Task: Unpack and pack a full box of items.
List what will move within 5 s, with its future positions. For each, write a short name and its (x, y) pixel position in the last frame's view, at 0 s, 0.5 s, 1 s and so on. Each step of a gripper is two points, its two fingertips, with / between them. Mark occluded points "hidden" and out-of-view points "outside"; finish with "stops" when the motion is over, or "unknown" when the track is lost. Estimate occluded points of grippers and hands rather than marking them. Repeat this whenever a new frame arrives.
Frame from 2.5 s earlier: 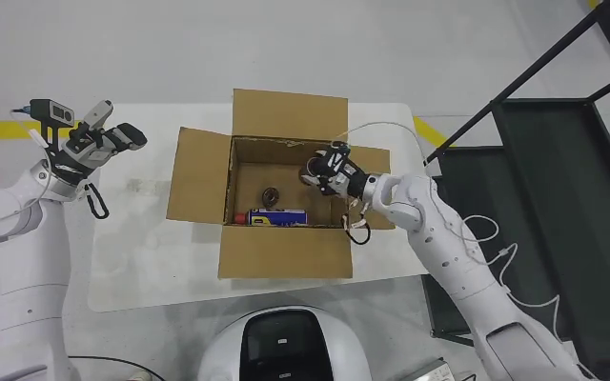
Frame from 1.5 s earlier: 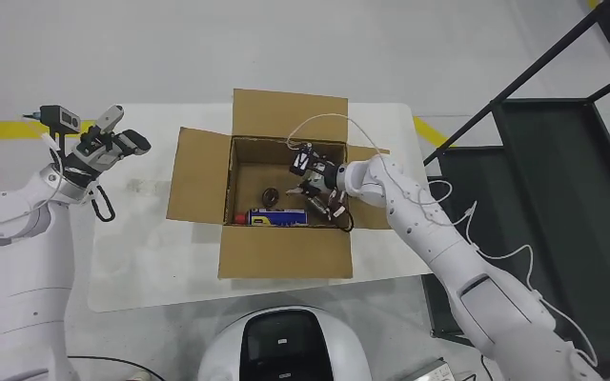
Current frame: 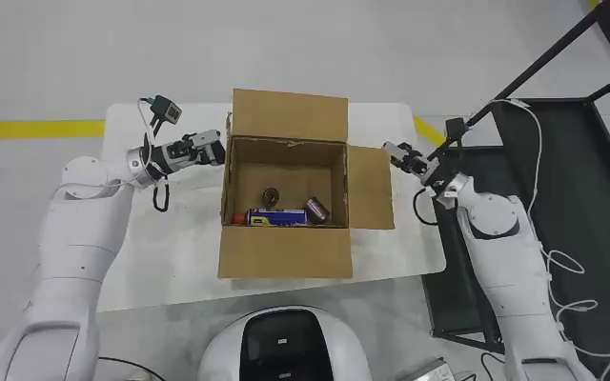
robot's left gripper: (229, 149)/(216, 134) (254, 169)/(255, 159) (246, 160)/(246, 149) (225, 149)/(214, 136) (216, 139)/(203, 129) (218, 135)/(205, 125) (209, 130)/(212, 118) (213, 111)/(222, 103) (212, 111)/(223, 103) (211, 102)/(223, 93) (224, 114)/(240, 104)
robot's right gripper: (385, 145)/(392, 149) (390, 165)/(390, 180) (392, 164)/(376, 172) (326, 182)/(329, 180) (325, 183)/(328, 173) (325, 183)/(328, 173) (342, 183)/(339, 187) (359, 210)/(358, 227) (357, 212)/(355, 232) (337, 240)/(339, 261) (340, 239)/(338, 263)

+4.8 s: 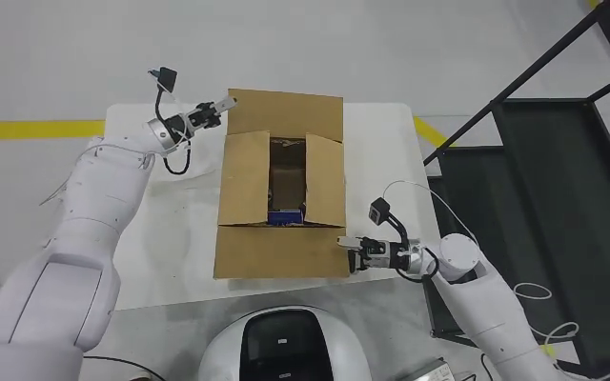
cardboard box: (282, 184) (283, 173) (283, 165) (283, 159) (283, 157) (282, 156) (282, 155) (284, 155) (285, 154) (290, 170) (291, 170)
robot's left gripper: (221, 110)/(234, 100) (224, 113)/(240, 103) (220, 109)/(236, 100) (219, 111)/(233, 102) (210, 112)/(221, 101) (214, 112)/(225, 103) (216, 114)/(227, 104) (216, 117)/(228, 106) (222, 110)/(236, 100) (229, 117)/(242, 122) (238, 134)/(249, 141)
robot's right gripper: (340, 238)/(339, 260) (346, 234)/(333, 264) (360, 182)/(334, 211) (351, 172)/(329, 193) (350, 160)/(338, 177) (350, 158)/(339, 172) (330, 154)/(333, 168) (331, 155)/(333, 168) (331, 155)/(333, 168) (331, 155)/(333, 168) (329, 136)/(327, 155)

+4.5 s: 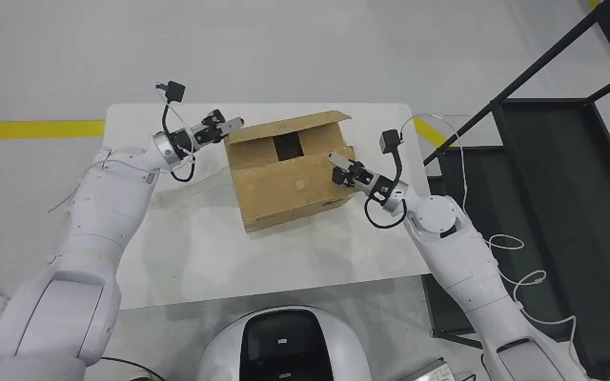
robot's left gripper: (229, 117)/(242, 122) (238, 134)/(249, 141) (235, 142)/(245, 149) (219, 140)/(213, 142) (209, 139)/(197, 143) (203, 163)/(190, 158) (203, 197)/(185, 181) (201, 190)/(168, 168) (200, 201)/(177, 178) (214, 195)/(191, 168) (196, 188)/(178, 172)
robot's right gripper: (331, 155)/(333, 168) (329, 136)/(327, 155) (337, 114)/(337, 140) stops

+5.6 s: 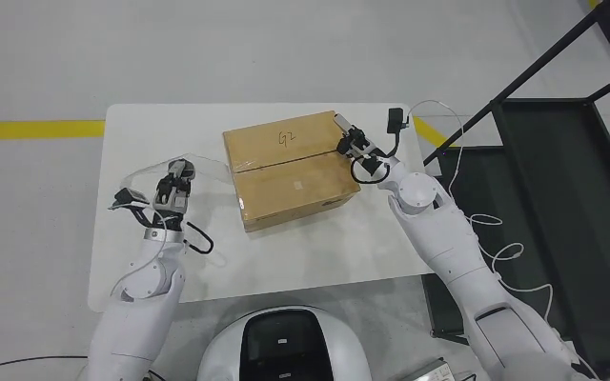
clear tape strip: (177, 167) (197, 155) (227, 163) (244, 166) (248, 167) (249, 169) (248, 169) (248, 168) (252, 169) (254, 170) (254, 159)
robot's left gripper: (182, 158)/(182, 158) (222, 148)/(222, 148) (243, 166)/(240, 154) (257, 169)/(251, 148) (260, 158)/(251, 137) (245, 160)/(236, 134) (242, 172)/(230, 145) (247, 165)/(232, 136) (259, 171)/(248, 140) (260, 171)/(248, 141) (264, 158)/(254, 128)

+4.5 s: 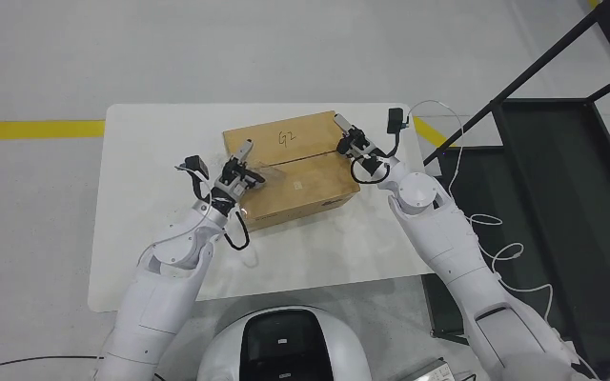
clear tape strip: (254, 170) (254, 159) (250, 158) (252, 155) (254, 155) (257, 149) (242, 142) (224, 136) (227, 131) (244, 130) (252, 131)
robot's left gripper: (260, 171)/(248, 141) (264, 158)/(254, 128) (259, 148)/(251, 130) (255, 164)/(247, 133) (263, 162)/(258, 129) (267, 148)/(267, 133) (256, 136)/(255, 136) (209, 137)/(209, 137) (217, 132)/(217, 131) (251, 131)/(251, 131) (253, 130)/(253, 130)

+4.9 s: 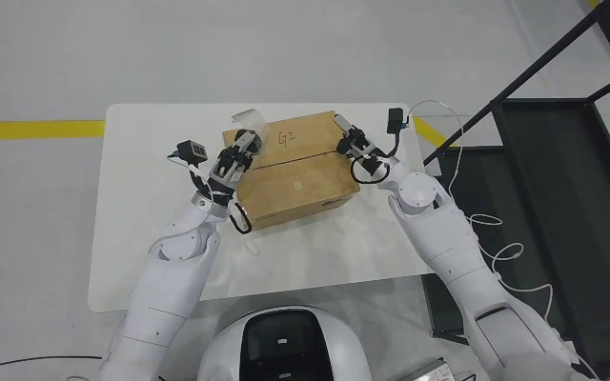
cardboard box: (291, 170) (291, 170) (285, 172) (271, 177) (265, 179) stops
clear tape strip: (252, 130) (252, 132) (243, 130) (216, 137) (195, 141) (179, 142) (198, 142) (226, 142) (243, 143) (248, 146) (251, 147)
robot's left gripper: (253, 130)/(253, 130) (248, 131)/(247, 131) (253, 128)/(253, 128) (212, 131)/(212, 131) (178, 139)/(178, 139) (167, 142)/(166, 142) (188, 144)/(188, 144) (236, 141)/(236, 141) (251, 147)/(251, 147) (254, 153)/(254, 153) (259, 153)/(259, 153)
robot's right gripper: (337, 114)/(340, 140) (365, 109)/(362, 136) (345, 131)/(346, 160) (329, 140)/(330, 172) (341, 130)/(340, 156) (329, 133)/(322, 155) (318, 132)/(319, 154) (316, 132)/(318, 155) (315, 129)/(318, 153) (365, 112)/(355, 134) (388, 109)/(371, 131)

